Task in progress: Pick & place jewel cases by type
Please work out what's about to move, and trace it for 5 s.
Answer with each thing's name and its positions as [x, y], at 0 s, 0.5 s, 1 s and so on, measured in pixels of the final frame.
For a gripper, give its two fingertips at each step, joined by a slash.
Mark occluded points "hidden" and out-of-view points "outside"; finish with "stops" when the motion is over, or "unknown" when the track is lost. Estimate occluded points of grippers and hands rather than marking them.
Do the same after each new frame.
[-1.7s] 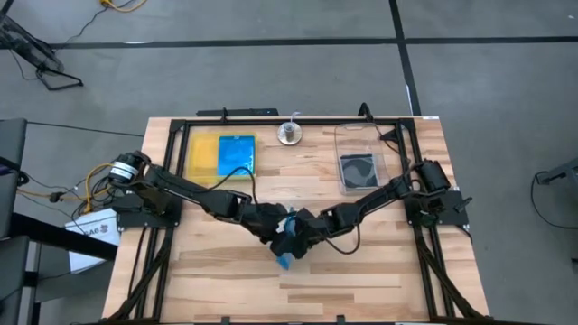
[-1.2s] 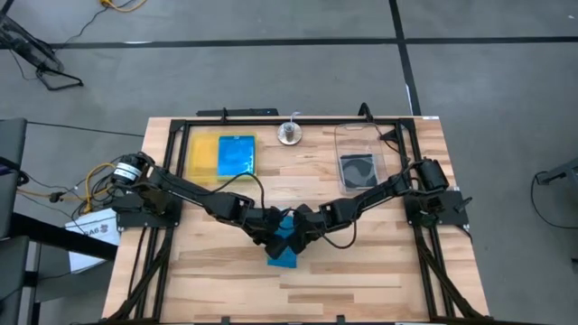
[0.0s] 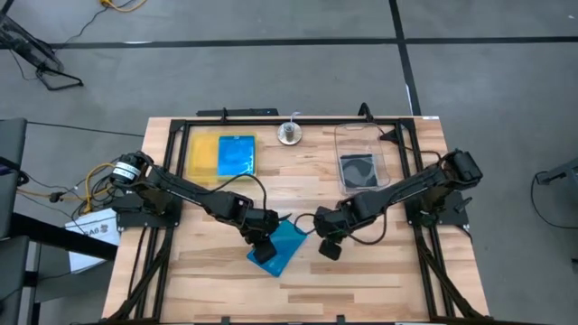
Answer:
blue jewel case: [277, 247] [273, 227] [269, 206] [270, 187] [270, 168] [271, 150] [267, 146] [248, 150] [224, 139] [233, 148] [237, 145]
robot's left gripper: [264, 250]/[264, 250] [266, 245]/[266, 245] [257, 213]/[257, 214] [257, 178]/[258, 179] [268, 178]/[268, 179] [267, 154]/[268, 154] [267, 161]/[268, 161] [244, 160]/[244, 160] [221, 149]/[221, 149] [229, 156]/[230, 156] [233, 151]/[234, 151]
robot's right gripper: [325, 237]/[325, 237] [346, 241]/[346, 241] [352, 242]/[352, 242] [341, 243]/[341, 243] [327, 238]/[327, 238] [323, 234]/[323, 234] [318, 231]/[318, 231] stops

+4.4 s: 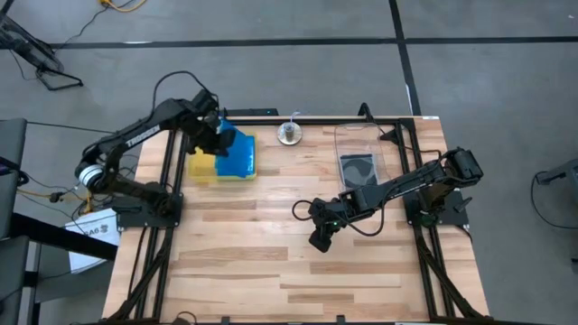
robot's left gripper: [227, 156]/[228, 155] [233, 151]/[234, 151] [233, 154]/[234, 154] [239, 152]/[241, 152] [240, 154]/[243, 153] [232, 157]/[243, 155] [219, 158]/[232, 158] [219, 156]/[231, 161] [231, 151]/[242, 160] [236, 157]/[244, 168] [237, 171]/[242, 182]
robot's right gripper: [316, 232]/[316, 232] [316, 232]/[316, 232] [315, 231]/[315, 231] [314, 226]/[314, 226] [314, 226]/[314, 226] [314, 226]/[314, 226] [314, 226]/[314, 226] [314, 226]/[314, 226] [302, 226]/[302, 226] [298, 236]/[298, 236] [335, 216]/[335, 216]

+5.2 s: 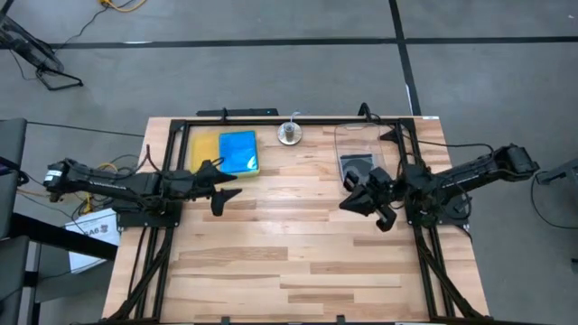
robot's left gripper: [238, 177]/[242, 189] [237, 187]/[240, 198] [236, 189]/[240, 199] [236, 191]/[240, 199] [236, 195]/[240, 202] [236, 197]/[239, 204] [236, 199]/[240, 203] [239, 207]/[237, 218] [233, 217]/[227, 230] [225, 204]/[219, 219] [226, 198]/[221, 213]
robot's right gripper: [340, 206]/[340, 206] [346, 205]/[346, 205] [368, 216]/[368, 216] [376, 222]/[376, 222] [370, 208]/[370, 208] [366, 198]/[366, 198] [362, 193]/[362, 193] stops

